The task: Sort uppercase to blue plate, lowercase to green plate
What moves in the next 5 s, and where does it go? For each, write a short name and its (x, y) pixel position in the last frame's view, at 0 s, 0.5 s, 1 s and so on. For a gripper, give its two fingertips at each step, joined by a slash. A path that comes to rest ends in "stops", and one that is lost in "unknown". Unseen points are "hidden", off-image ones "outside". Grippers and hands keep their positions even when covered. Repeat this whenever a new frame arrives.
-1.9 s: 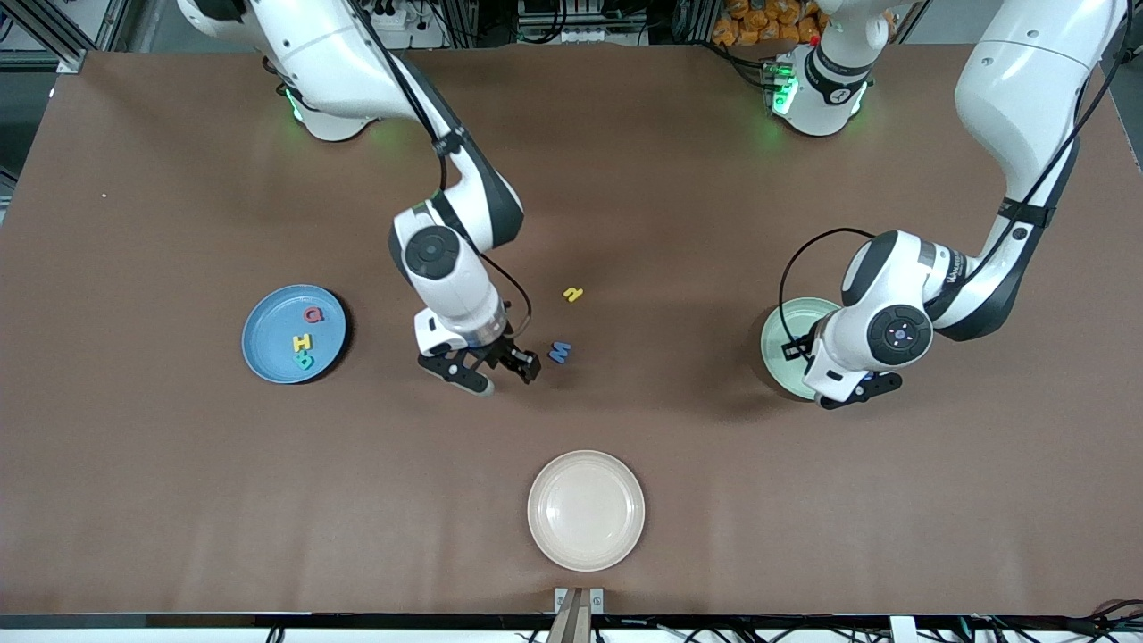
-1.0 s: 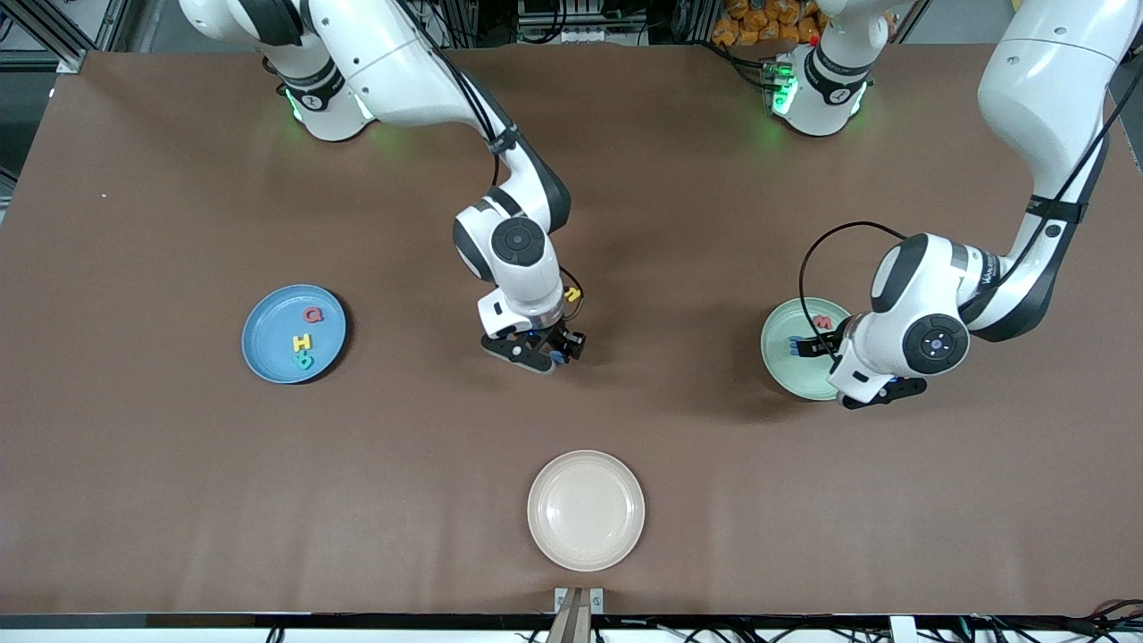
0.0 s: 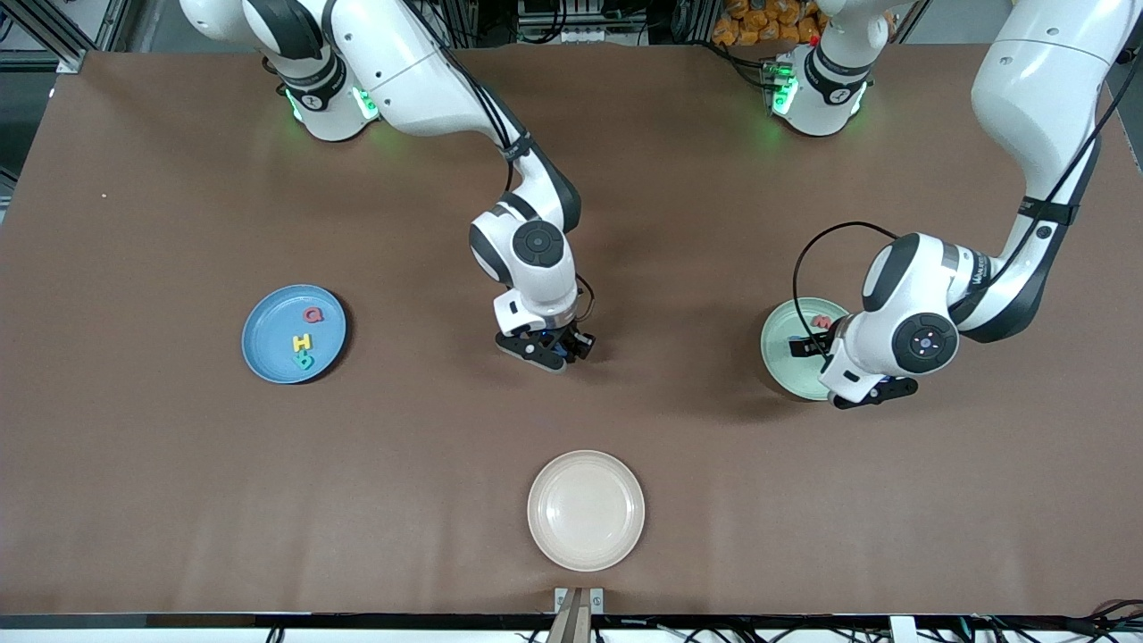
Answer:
blue foam letter W: (559, 352) hidden hidden hidden hidden hidden hidden (325, 332) stops
robot's left gripper: (803, 344)/(852, 332) (797, 343)/(846, 331) (795, 342)/(844, 330) (779, 346)/(828, 334) (693, 337)/(740, 323) (615, 321)/(659, 304) (580, 319)/(619, 297) (560, 316)/(596, 291) (553, 308)/(589, 284) stops
robot's right gripper: (549, 347)/(573, 358) (554, 349)/(569, 355) (544, 354)/(560, 358) (451, 370)/(468, 370) (319, 348)/(337, 345) (283, 333)/(300, 330) (281, 334)/(302, 330) (269, 331)/(298, 327) (241, 332)/(274, 328) (192, 335)/(229, 330) (156, 330)/(195, 325)

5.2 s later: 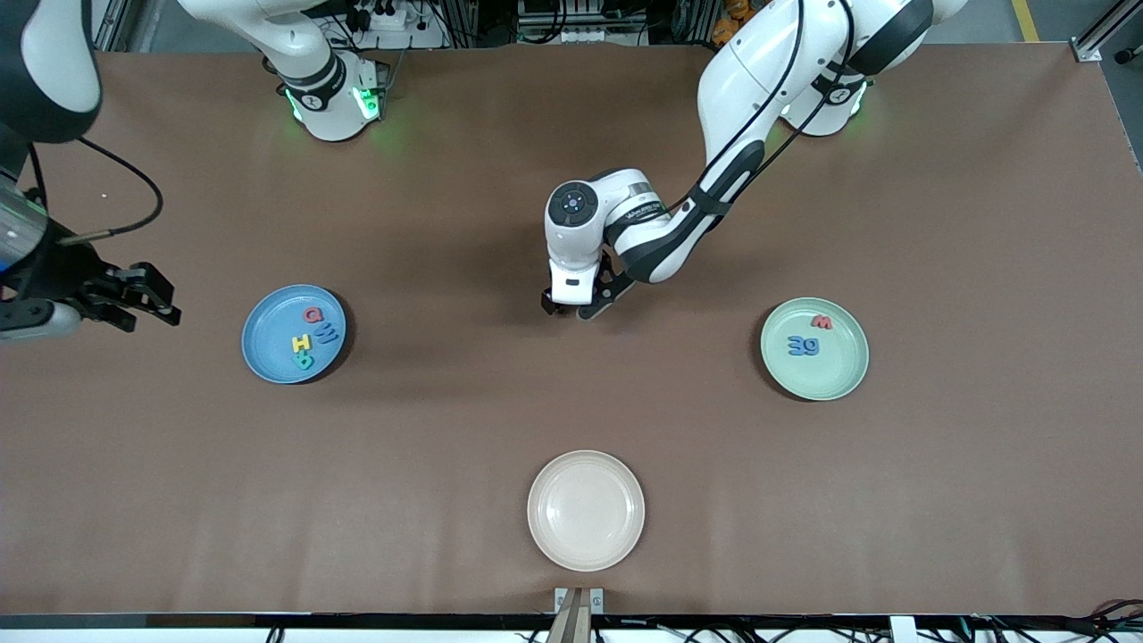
robot's left gripper: (561, 307)/(593, 280) (559, 307)/(592, 280) (558, 307)/(591, 280) (559, 303)/(588, 280) (566, 299)/(579, 288) (591, 321)/(603, 309) (708, 362)/(719, 347) (791, 361)/(802, 346) (821, 347)/(840, 323) (818, 365)/(848, 324) (810, 361)/(846, 324)
robot's right gripper: (135, 325)/(177, 319) (108, 306)/(152, 298) (96, 283)/(143, 274) (63, 243)/(122, 231) (78, 222)/(155, 222) (107, 226)/(176, 230) (123, 232)/(188, 238) (122, 233)/(186, 240) (120, 233)/(184, 240) (113, 236)/(176, 244) (104, 265)/(168, 273)

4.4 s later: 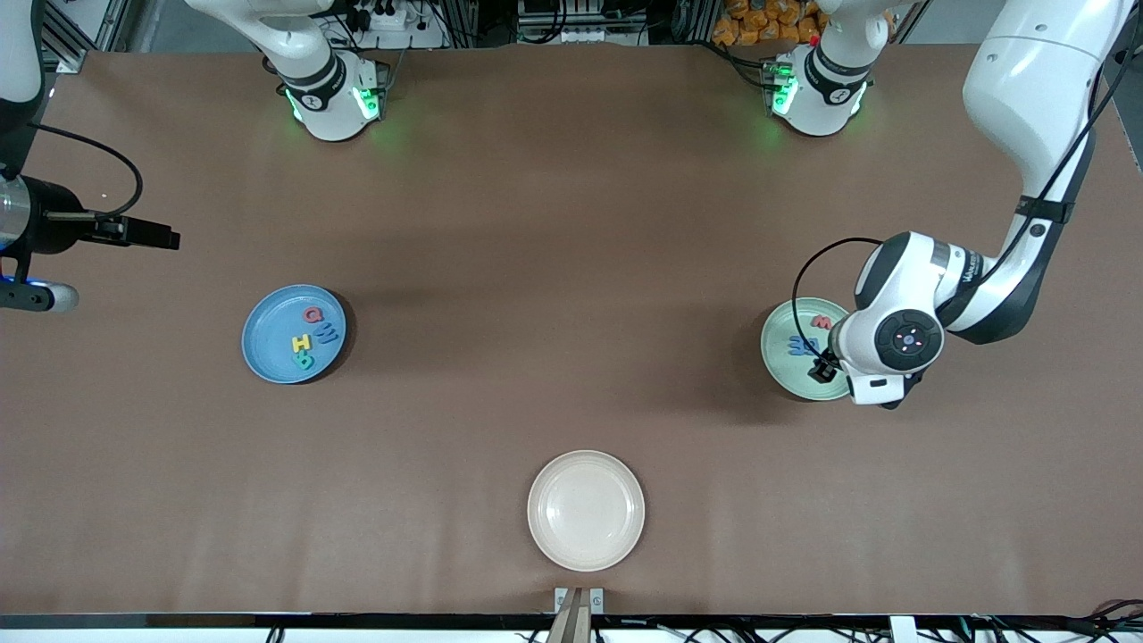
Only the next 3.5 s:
robot's left gripper: (821, 362)/(851, 321) (807, 362)/(841, 323) (829, 345)/(870, 315) (874, 321)/(923, 299) (947, 301)/(1013, 291) (941, 245)/(1017, 241) (961, 213)/(1044, 213) (960, 214)/(1042, 215)
robot's right gripper: (113, 234)/(176, 241) (106, 258)/(170, 266) (105, 271)/(168, 279) (97, 277)/(162, 284) (77, 271)/(144, 278) (75, 270)/(143, 277) (69, 269)/(137, 276) (60, 265)/(130, 271)

